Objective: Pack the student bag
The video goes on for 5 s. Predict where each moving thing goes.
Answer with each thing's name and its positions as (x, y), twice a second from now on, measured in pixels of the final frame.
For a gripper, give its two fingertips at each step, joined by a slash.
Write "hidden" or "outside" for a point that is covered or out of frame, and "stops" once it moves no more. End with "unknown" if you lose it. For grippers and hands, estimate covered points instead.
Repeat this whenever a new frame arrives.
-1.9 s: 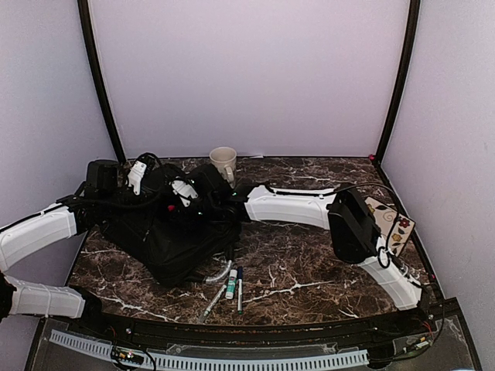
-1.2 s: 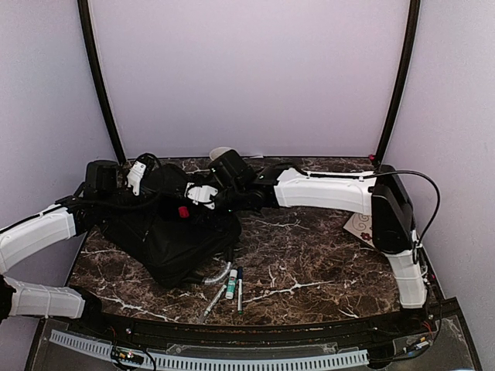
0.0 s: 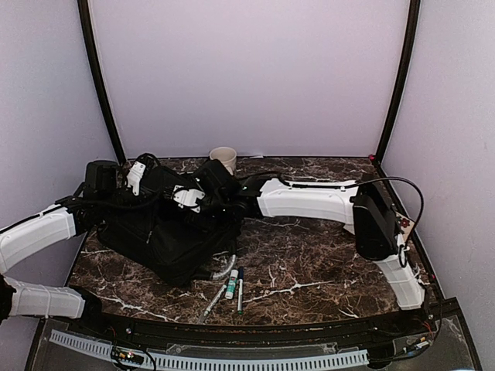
green and white glue stick: (231, 284) (231, 284) (231, 284) (231, 284) (227, 278) (214, 251) (201, 225) (190, 213) (179, 206) (180, 208) (182, 209)
white marker with blue cap: (240, 290) (240, 290) (240, 290) (241, 290) (245, 290) (247, 290) stops
robot's right gripper: (186, 222)/(194, 202) (217, 255)/(214, 241) (239, 285)/(232, 273) (236, 290)/(229, 279) (237, 287)/(231, 278) (241, 284)/(237, 278) (215, 237)/(214, 230) (196, 219)/(197, 213) (180, 209)/(185, 197) (182, 214)/(189, 197) (211, 235)/(210, 218)

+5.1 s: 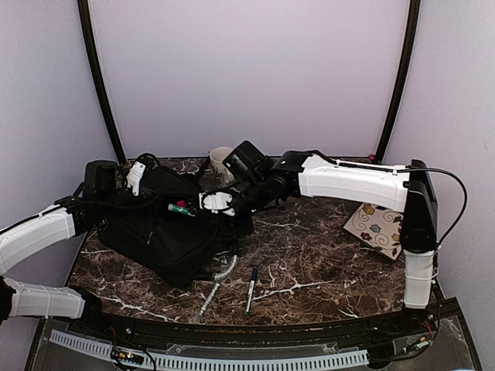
white marker with blue cap: (251, 291) (251, 291) (251, 292) (251, 291) (238, 267) (203, 214) (188, 214) hidden (179, 208) stops
robot's right gripper: (215, 240)/(213, 222) (258, 278)/(249, 263) (254, 292)/(246, 281) (253, 289)/(251, 287) (242, 273)/(240, 271) (207, 213)/(206, 211) (189, 216)/(189, 214) (178, 213)/(177, 208) (181, 216)/(180, 203) (191, 240)/(189, 226) (210, 269)/(207, 258)

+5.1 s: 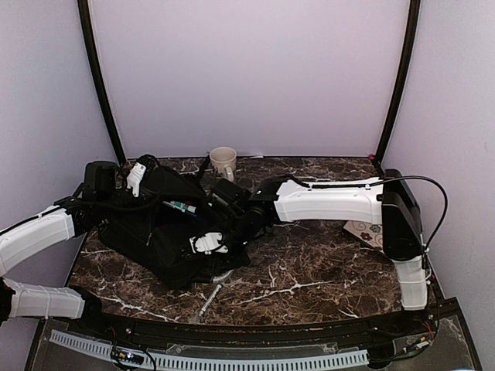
white pen with clear cap: (208, 302) (208, 303) (209, 303) (210, 305) (212, 305) (206, 277) (196, 235) (190, 212) hidden hidden hidden
robot's right gripper: (214, 275)/(211, 265) (214, 311)/(208, 300) (212, 309)/(206, 298) (217, 305)/(214, 298) (225, 301)/(223, 296) (228, 292)/(226, 289) (217, 213)/(217, 210) (210, 214)/(210, 211) (195, 214)/(195, 210) (186, 209)/(186, 206) (184, 213)/(186, 201)

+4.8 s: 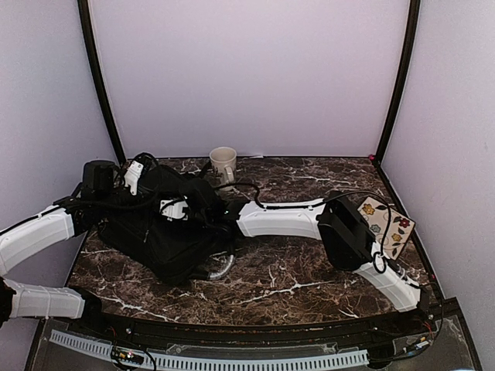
black backpack: (168, 221) (171, 225) (174, 227) (182, 230) (191, 234) (202, 239) (207, 241) stops
white pen with clear cap: hidden hidden (187, 213) (196, 217) (208, 223) (224, 232) (230, 235) (230, 235) (230, 235) hidden hidden
robot's left gripper: (160, 195)/(160, 195) (164, 198)/(165, 199) (165, 199)/(165, 199) (173, 205)/(173, 205) (202, 224)/(203, 226) (184, 215)/(198, 233) (136, 228)/(156, 225) (143, 234)/(160, 229) (143, 219)/(161, 216) (139, 233)/(156, 228) (141, 240)/(158, 235)
robot's right gripper: (182, 208)/(184, 197) (185, 213)/(187, 198) (215, 211)/(221, 196) (224, 223)/(230, 214) (259, 228)/(259, 227) (270, 238)/(273, 233) (235, 189)/(238, 184) (214, 237)/(217, 231) (222, 218)/(226, 208) (187, 264)/(187, 251) (186, 285)/(185, 270)

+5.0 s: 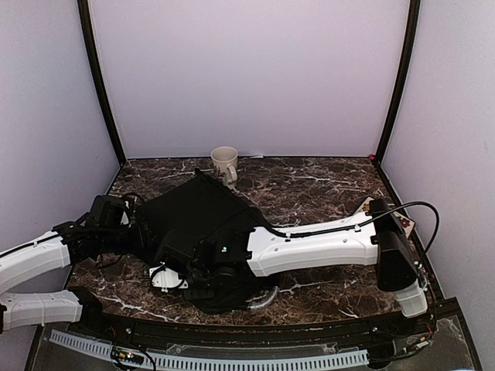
robot's left gripper: (141, 241)/(158, 236) (144, 240)/(160, 235) (145, 239)/(162, 234) (146, 238)/(162, 234) (151, 241)/(168, 230) (175, 263)/(189, 249) (188, 252)/(188, 252) (177, 248)/(178, 248) (169, 251)/(169, 251) (150, 239)/(163, 231) (115, 184)/(145, 185)
robot's right gripper: (185, 284)/(184, 269) (185, 285)/(183, 270) (184, 278)/(183, 271) (189, 262)/(189, 262) (205, 248)/(205, 247) (203, 247)/(203, 247) (205, 242)/(205, 241) (226, 215)/(226, 215) (249, 199)/(249, 199) (263, 178)/(271, 177) (317, 140)/(340, 134)

